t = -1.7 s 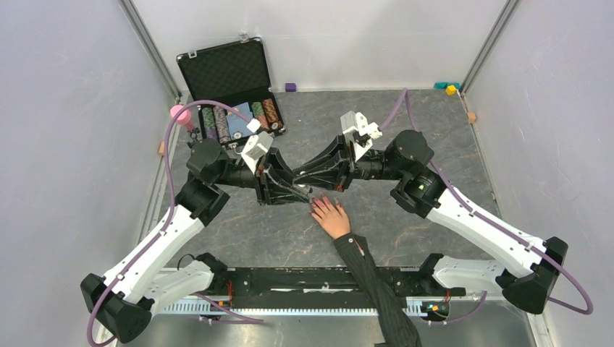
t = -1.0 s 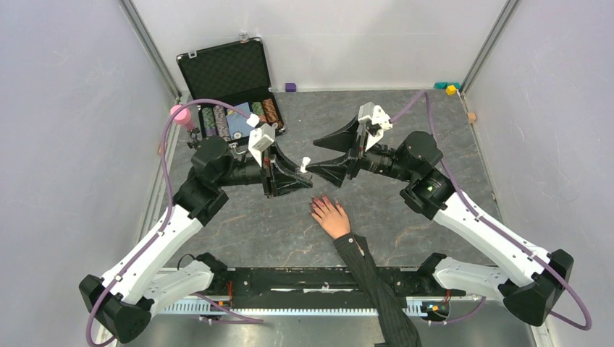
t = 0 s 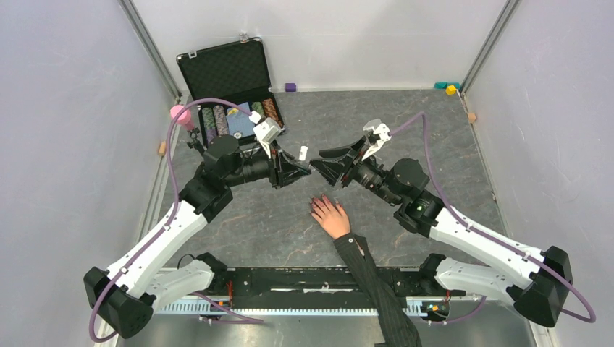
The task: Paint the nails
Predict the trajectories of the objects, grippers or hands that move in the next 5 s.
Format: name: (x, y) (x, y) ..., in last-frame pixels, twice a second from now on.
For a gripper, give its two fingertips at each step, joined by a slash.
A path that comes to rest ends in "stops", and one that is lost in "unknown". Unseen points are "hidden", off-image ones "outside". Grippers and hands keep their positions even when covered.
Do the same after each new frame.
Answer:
clear nail polish bottle: (302, 164) (304, 167) (304, 168) (304, 173) (304, 188) (305, 193) (304, 183) (299, 171) stops
white brush cap: (303, 152) (307, 155) (307, 156) (306, 160) (306, 175) (307, 181) (306, 171) (300, 159) stops
robot's left gripper: (308, 166)/(311, 170) (311, 171)/(314, 175) (313, 171)/(316, 176) (314, 173)/(316, 179) (315, 189)/(314, 196) (315, 197)/(313, 204) (314, 183)/(315, 189) (302, 170)/(306, 173) stops
robot's right gripper: (311, 159)/(319, 151) (302, 157)/(310, 149) (298, 154)/(300, 152) (297, 157)/(298, 155) (295, 178)/(295, 174) (297, 187)/(297, 184) (299, 185)/(305, 160) (308, 168)/(321, 149) (302, 164)/(313, 155) (297, 163)/(303, 158) (293, 160)/(299, 155)

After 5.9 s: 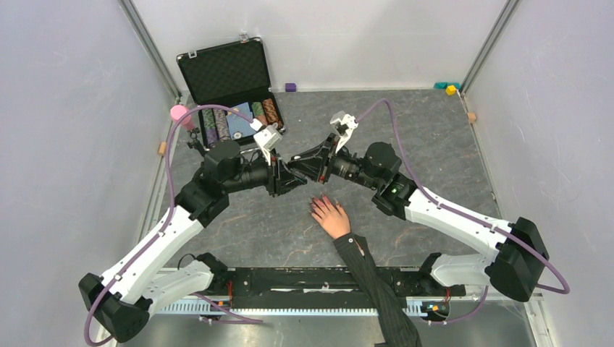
clear nail polish bottle: (296, 173) (302, 188) (302, 186) (301, 180) (299, 173) (300, 173) (301, 173) (302, 175) (304, 188) stops
white brush cap: (297, 161) (302, 174) (302, 173) (301, 168) (299, 162) (300, 161) (301, 161) (301, 163) (301, 175) stops
robot's left gripper: (304, 176)/(308, 180) (311, 187)/(312, 193) (313, 190)/(313, 196) (310, 179)/(312, 184) (306, 175)/(310, 179) (307, 175)/(310, 179) (308, 176)/(311, 180) (308, 176)/(311, 180) (313, 186)/(314, 192) (314, 203)/(312, 210) (315, 198)/(314, 205)
robot's right gripper: (288, 163)/(290, 160) (293, 178)/(293, 174) (297, 187)/(300, 163) (309, 176)/(321, 152) (303, 164)/(314, 151) (299, 164)/(306, 156) (297, 164)/(301, 159) (297, 162)/(299, 160) (298, 173)/(298, 170) (301, 193)/(300, 190) (309, 192)/(310, 168)

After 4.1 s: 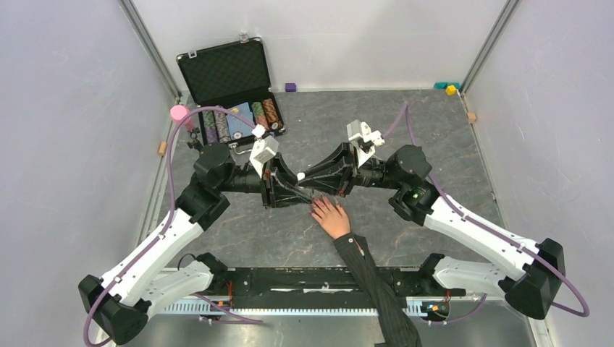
clear nail polish bottle: (304, 192) (303, 187) (303, 183) (300, 177) (299, 174) (300, 173) (300, 174) (301, 184) (303, 199) (304, 196) (302, 186)
white brush cap: (301, 178) (302, 175) (302, 171) (300, 165) (300, 163) (302, 162) (302, 163) (303, 172) (305, 187) (307, 184) (303, 175)
robot's left gripper: (314, 193)/(313, 199) (314, 203)/(312, 210) (315, 194)/(315, 201) (306, 177)/(309, 182) (303, 176)/(307, 180) (304, 176)/(309, 180) (306, 177)/(310, 181) (308, 182)/(311, 186) (312, 201)/(311, 208) (313, 202)/(311, 209) (306, 174)/(309, 180)
robot's right gripper: (298, 181)/(298, 178) (302, 193)/(301, 190) (314, 187)/(318, 160) (321, 162)/(335, 147) (313, 163)/(325, 153) (301, 164)/(310, 156) (297, 163)/(301, 160) (299, 164)/(299, 164) (301, 187)/(301, 187) (308, 192)/(308, 169) (316, 152)/(329, 136)

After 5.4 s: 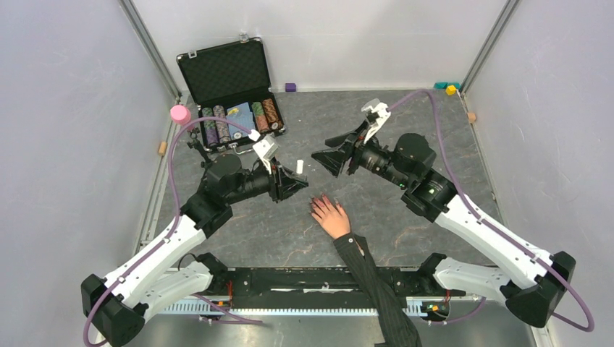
clear nail polish bottle: (299, 177) (300, 175) (300, 175) (300, 176) (302, 184) (304, 197) (302, 191) (300, 181) stops
white brush cap: (299, 167) (299, 165) (298, 165) (298, 166) (299, 172) (301, 184) (300, 179) (299, 170) (297, 168) stops
robot's left gripper: (305, 178)/(308, 182) (306, 175)/(309, 179) (306, 175)/(310, 179) (306, 176)/(310, 180) (311, 185)/(313, 190) (313, 202)/(312, 209) (312, 193)/(313, 199) (303, 180)/(306, 184) stops
robot's right gripper: (313, 153)/(325, 141) (297, 159)/(308, 151) (294, 160)/(300, 156) (296, 161)/(297, 160) (296, 168)/(296, 168) (296, 185)/(296, 184) (302, 169)/(307, 144) (307, 152)/(319, 137) (298, 160)/(308, 150) (293, 165)/(301, 156) (291, 166)/(298, 159)

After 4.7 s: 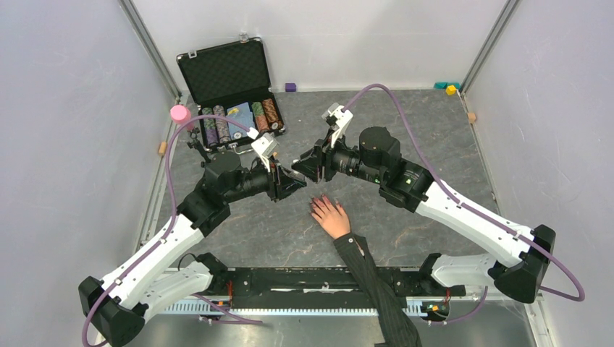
clear nail polish bottle: (297, 176) (297, 178) (297, 179) (299, 187) (302, 197) (301, 197) (297, 186) (296, 179) (295, 179) (295, 180) (297, 188)
white brush cap: (296, 165) (295, 166) (294, 167) (296, 175) (300, 184) (300, 185) (296, 174) (294, 169) (293, 168) (292, 169) (294, 176)
robot's left gripper: (303, 178)/(306, 182) (303, 178)/(307, 182) (304, 180)/(307, 184) (310, 187)/(312, 193) (313, 201)/(312, 208) (312, 202)/(312, 208) (306, 184)/(308, 189) (301, 181)/(305, 185) (301, 181)/(304, 185) (301, 182)/(304, 186) (304, 191)/(307, 196)
robot's right gripper: (292, 165)/(300, 157) (290, 167)/(297, 160) (291, 164)/(293, 163) (293, 171)/(293, 170) (295, 184)/(295, 183) (298, 181)/(300, 161) (305, 162)/(312, 144) (296, 163)/(305, 152) (288, 166)/(295, 159) (290, 168)/(291, 167) (292, 175)/(292, 175)

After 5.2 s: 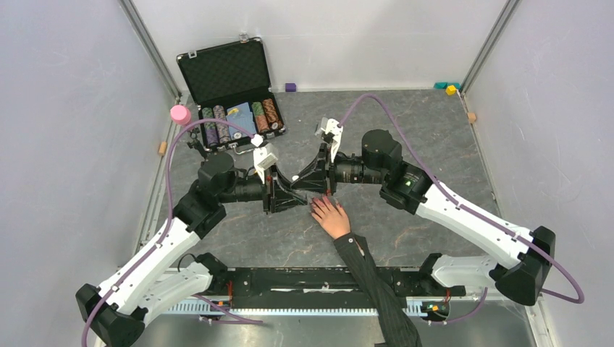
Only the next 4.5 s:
clear nail polish bottle: (298, 194) (299, 197) (299, 197) (297, 196) (283, 180) (275, 175) stops
white brush cap: (296, 180) (296, 178) (297, 175) (303, 165) (323, 157) (323, 175) (318, 181) stops
robot's left gripper: (307, 196)/(308, 202) (309, 199)/(309, 205) (308, 199)/(309, 206) (305, 196)/(307, 202) (286, 180)/(290, 184) (277, 175)/(282, 179) stops
robot's right gripper: (293, 180)/(293, 180) (292, 179)/(292, 178) (293, 174)/(293, 174) (298, 165)/(298, 165) (321, 157)/(322, 156) (322, 175)/(322, 175) (318, 181)/(318, 181) stops

